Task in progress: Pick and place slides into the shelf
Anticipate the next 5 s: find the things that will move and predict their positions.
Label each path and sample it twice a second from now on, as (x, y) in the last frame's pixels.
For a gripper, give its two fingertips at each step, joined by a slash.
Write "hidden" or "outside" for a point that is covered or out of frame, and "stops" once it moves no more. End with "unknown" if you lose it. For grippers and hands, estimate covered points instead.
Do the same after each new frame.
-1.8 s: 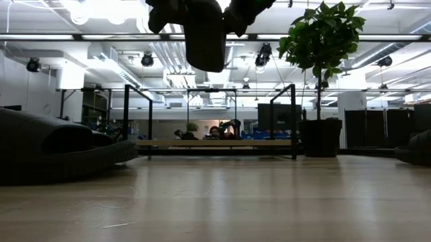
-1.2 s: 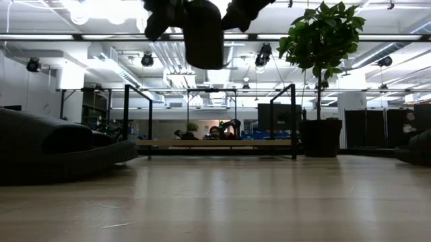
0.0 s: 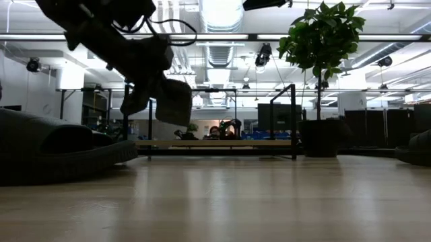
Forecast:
black slide sandal: (173, 102) (169, 110) (165, 117) (165, 120) (165, 123) (166, 128) stops
robot's left gripper: (172, 93)/(172, 96) (166, 104)/(166, 107) (166, 107)/(165, 113) (169, 111)/(168, 117) (172, 111)/(172, 123) (173, 111)/(172, 121) (172, 85)/(178, 92) (168, 92)/(172, 102) (161, 105)/(164, 117) (159, 109)/(161, 121) (158, 113)/(158, 119)

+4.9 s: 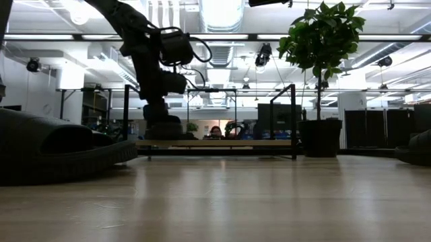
robot's left gripper: (157, 113)/(158, 120) (156, 119)/(156, 120) (156, 115)/(156, 115) (160, 111)/(160, 111) (157, 111)/(157, 111) (155, 118)/(155, 118) (155, 117)/(155, 118) (156, 115)/(157, 122) (158, 113)/(158, 122) (160, 110)/(160, 118) (166, 95)/(168, 103)

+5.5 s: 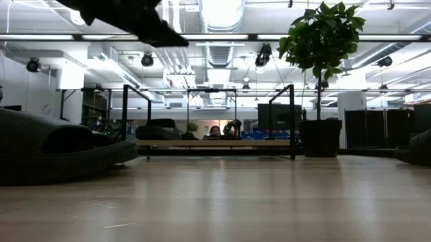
robot's left gripper: (186, 46)/(183, 44) (176, 43)/(174, 41) (176, 41)/(174, 39) (177, 38)/(175, 35) stops
robot's right gripper: outside outside (354, 13)/(348, 14) (406, 56)/(387, 54) outside outside outside outside outside outside outside

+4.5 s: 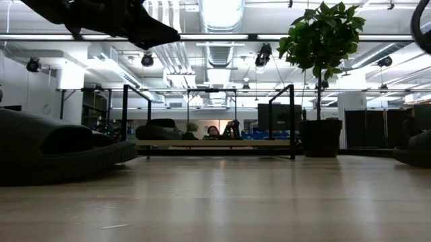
black slide sandal: (420, 149) (419, 149) (419, 149) (419, 149) (418, 149) (410, 135) (393, 103) (360, 48) (327, 34) (317, 33) (313, 33)
robot's left gripper: (177, 37)/(176, 33) (177, 37)/(176, 33) (177, 37)/(176, 34) (177, 37)/(176, 34) (177, 37)/(176, 34) (177, 37)/(176, 33) (179, 28)/(178, 24) (199, 32)/(198, 37) (227, 13)/(227, 26) outside/(274, 12) outside/(302, 17)
robot's right gripper: outside outside outside outside outside outside (387, 76)/(387, 76) (332, 44)/(331, 44) (310, 28)/(310, 28) (304, 27)/(304, 27) (303, 27)/(303, 27)

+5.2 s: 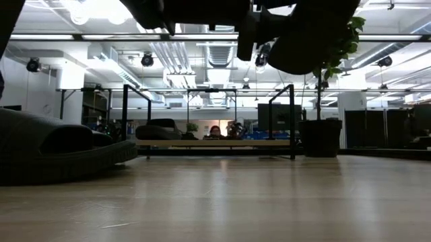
black slide sandal: (312, 33) (305, 32) (301, 31) (300, 31) (301, 30) (286, 33) (262, 33) (257, 30) (257, 27) (260, 22) (261, 19)
robot's left gripper: outside/(300, 21) outside/(301, 21) (298, 0)/(301, 19) (299, 2)/(301, 17) (300, 9)/(300, 13) (290, 23)/(291, 27) (260, 18)/(261, 21) (256, 13)/(256, 16) (259, 1)/(260, 4) outside outside
robot's right gripper: (302, 26)/(302, 26) (299, 26)/(299, 26) (292, 22)/(292, 22) (292, 22)/(292, 22) (288, 19)/(288, 19) outside outside outside outside outside outside

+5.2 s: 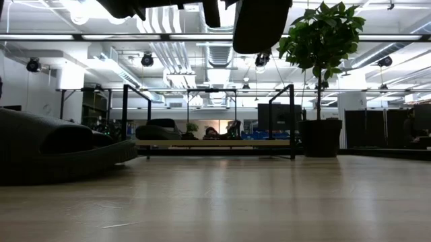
black slide sandal: (262, 17) (263, 19) (266, 24) (258, 35) (251, 40) (245, 40) (242, 41) (239, 43) (236, 44) (231, 43) (227, 42)
robot's left gripper: outside outside outside outside/(240, 5) outside/(246, 8) (235, 8)/(238, 22) (235, 9)/(238, 23) (230, 19)/(233, 32) (229, 20)/(232, 33) (227, 27)/(228, 32) (223, 32)/(223, 35)
robot's right gripper: outside outside (282, 11)/(282, 9) (272, 34)/(272, 32) (261, 34)/(260, 31) (254, 35)/(254, 32) (250, 36)/(249, 34) (245, 42)/(245, 39) (244, 41)/(244, 39) (242, 35)/(242, 33) (249, 32)/(250, 23)

